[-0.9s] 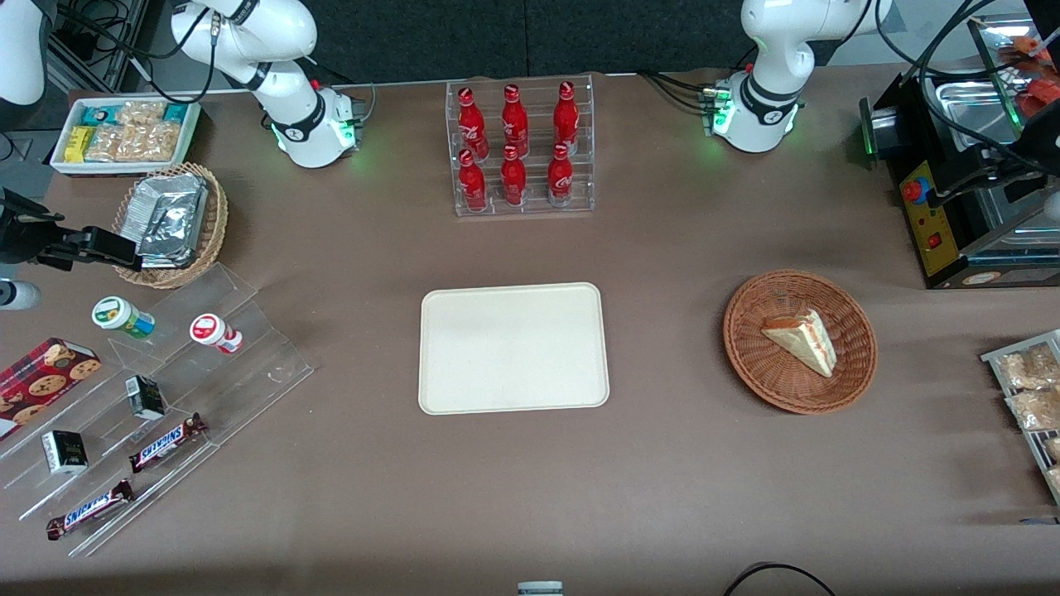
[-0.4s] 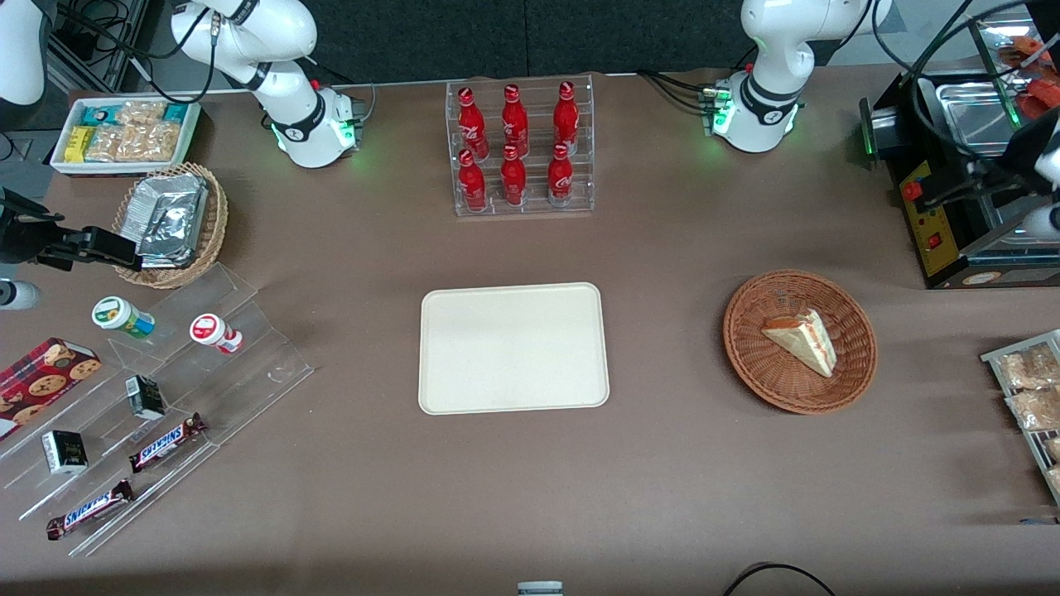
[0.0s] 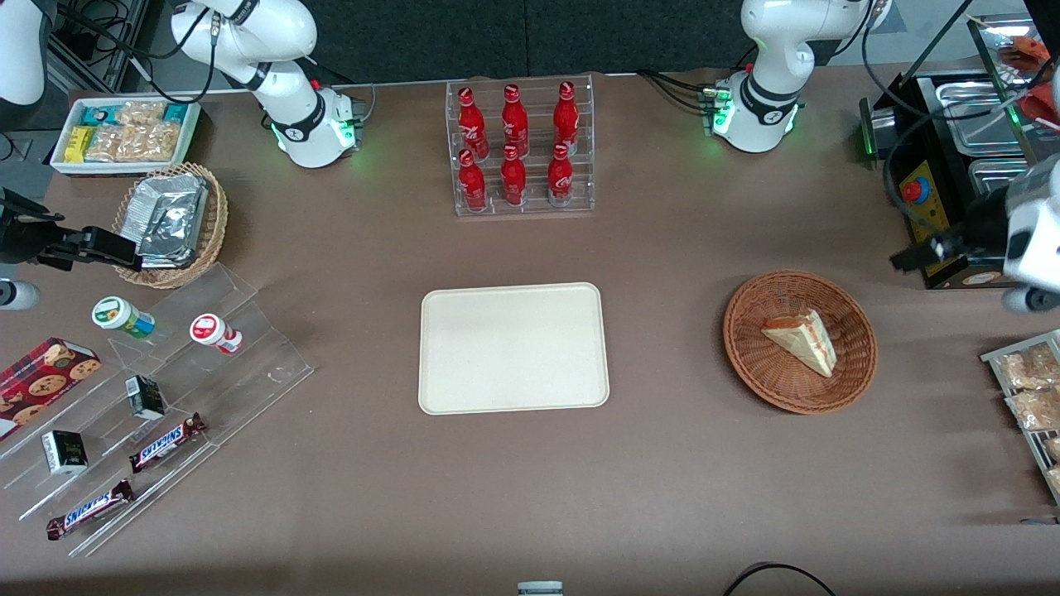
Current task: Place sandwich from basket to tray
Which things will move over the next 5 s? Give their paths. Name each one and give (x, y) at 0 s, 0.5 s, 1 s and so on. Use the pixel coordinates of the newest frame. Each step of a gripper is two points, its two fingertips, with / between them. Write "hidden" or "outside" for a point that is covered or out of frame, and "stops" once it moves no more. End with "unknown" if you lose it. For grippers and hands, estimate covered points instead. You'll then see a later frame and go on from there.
triangular sandwich: (803, 339) (803, 339) (803, 339) (803, 339) (803, 339) (803, 339) (804, 339) (814, 333) (796, 327) (730, 329) (667, 335)
gripper: (897, 261)/(953, 235) (865, 325)/(887, 279) (840, 337)/(850, 293) (817, 338)/(831, 297) (812, 348)/(826, 308) (801, 349)/(816, 310) (794, 347)/(806, 317) (806, 329)/(812, 317) (793, 308)/(799, 302) (724, 305)/(731, 300) (606, 301)/(613, 298)

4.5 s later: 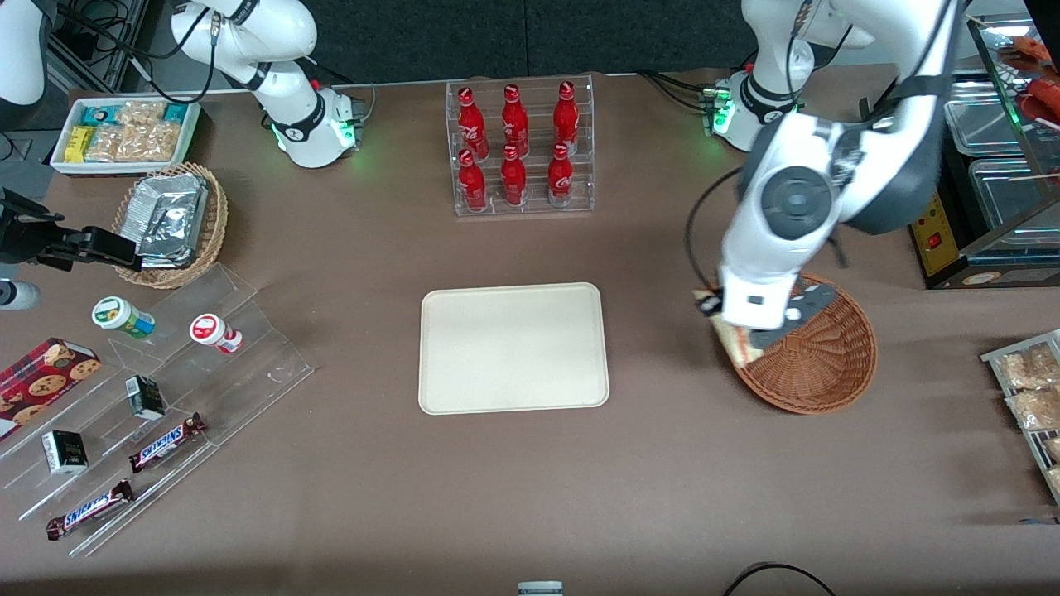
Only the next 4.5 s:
triangular sandwich: (730, 329) (667, 335) (604, 340) (541, 346) stops
gripper: (724, 305)/(731, 300) (606, 301)/(614, 298) (549, 319)/(557, 317) (536, 321)/(543, 320) (538, 326)/(545, 325) (520, 333)/(555, 327) (563, 331)/(614, 315) (684, 280)/(744, 259) (799, 253)/(865, 237) (879, 214)/(948, 205)

